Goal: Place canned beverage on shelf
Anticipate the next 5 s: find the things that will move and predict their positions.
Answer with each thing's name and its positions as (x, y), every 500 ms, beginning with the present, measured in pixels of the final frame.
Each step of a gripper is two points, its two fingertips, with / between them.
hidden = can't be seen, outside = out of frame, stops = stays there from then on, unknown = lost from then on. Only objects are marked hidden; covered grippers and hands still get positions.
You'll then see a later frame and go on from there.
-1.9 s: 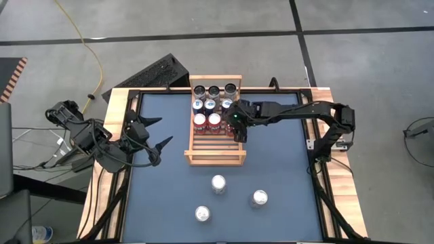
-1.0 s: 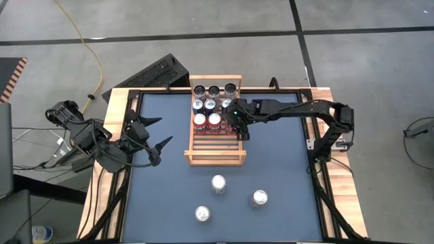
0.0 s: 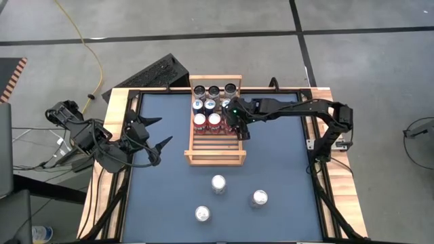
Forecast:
robot's right gripper: (232, 129)/(231, 117) (233, 129)/(231, 117) (233, 129)/(231, 117) (234, 128)/(231, 117) (234, 127)/(232, 116) (235, 127)/(233, 116) (240, 127)/(237, 113) (246, 126)/(244, 112) (240, 125)/(240, 118) (227, 133)/(227, 133) (227, 134)/(227, 134)

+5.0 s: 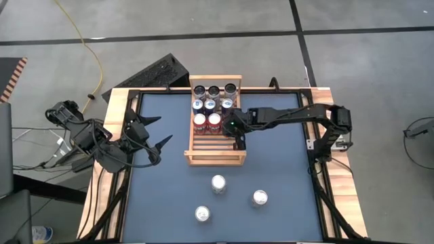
robot's right gripper: (227, 134)/(227, 134) (228, 132)/(228, 132) (230, 132)/(230, 132) (232, 131)/(232, 131) (233, 133)/(233, 133) (241, 142)/(240, 136) (231, 131)/(231, 119) (226, 132)/(226, 120) (228, 132)/(228, 121) stops

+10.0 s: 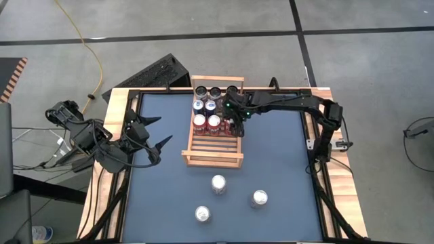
silver soda can: (218, 184) (218, 184) (218, 184) (218, 184) (218, 184) (218, 184) (218, 184) (218, 184) (218, 184) (218, 192) (197, 189)
robot's left gripper: (163, 118)/(173, 135) (163, 118)/(173, 135) (163, 117)/(173, 135) (165, 120)/(174, 138) (184, 148)/(186, 168) (217, 164)/(222, 183) (225, 171)/(233, 187) (220, 172)/(228, 187) (220, 174)/(227, 188) (221, 179)/(225, 193) (224, 176)/(221, 192)
robot's right gripper: (230, 127)/(231, 117) (230, 129)/(232, 115) (232, 128)/(233, 114) (250, 127)/(251, 112) (276, 142)/(282, 126) (273, 159)/(279, 144) (270, 170)/(275, 155) stops

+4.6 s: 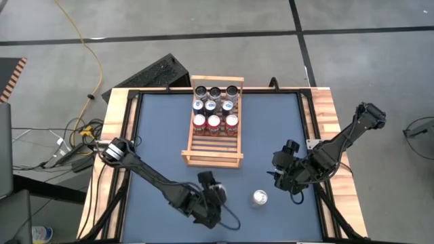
silver soda can: (218, 193) (191, 188) (165, 184) (159, 199) (168, 209) (175, 198) (178, 195) (180, 194) stops
robot's left gripper: (222, 183)/(225, 197) (221, 175)/(215, 191) (184, 155)/(172, 171) (164, 205)/(146, 212) (181, 207)/(168, 216) (182, 197)/(171, 207) (184, 192)/(174, 203) (187, 187)/(178, 200) (188, 186)/(179, 201) (188, 175)/(190, 192) (183, 180)/(187, 196)
robot's right gripper: (268, 171)/(273, 155) (268, 170)/(273, 154) (267, 169)/(272, 153) (261, 171)/(267, 155) (254, 173)/(261, 158) (248, 172)/(255, 157) (248, 171)/(255, 157) (248, 171)/(255, 156) (248, 171)/(255, 156) (250, 171)/(256, 156) (252, 174)/(257, 159)

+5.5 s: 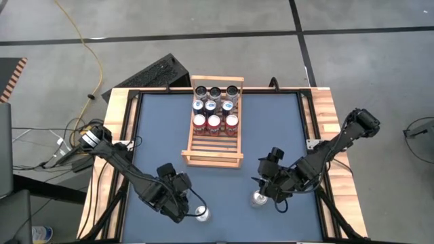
silver soda can: (180, 191) (180, 191) (180, 191) (179, 196) (179, 200) (175, 195) (173, 191) (174, 191) (175, 190) (176, 188) (177, 186)
robot's left gripper: (180, 177)/(186, 193) (177, 180)/(184, 194) (177, 183)/(180, 197) (184, 191)/(176, 204) (186, 191)/(177, 206) (182, 191)/(173, 203) (178, 185)/(168, 196) (179, 187)/(167, 195) (181, 183)/(170, 195) (183, 183)/(171, 197) (191, 172)/(186, 189)
robot's right gripper: (253, 177)/(258, 161) (253, 177)/(258, 161) (253, 177)/(258, 161) (254, 180)/(259, 163) (252, 180)/(258, 164) (248, 184)/(252, 167) (244, 178)/(249, 162) stops

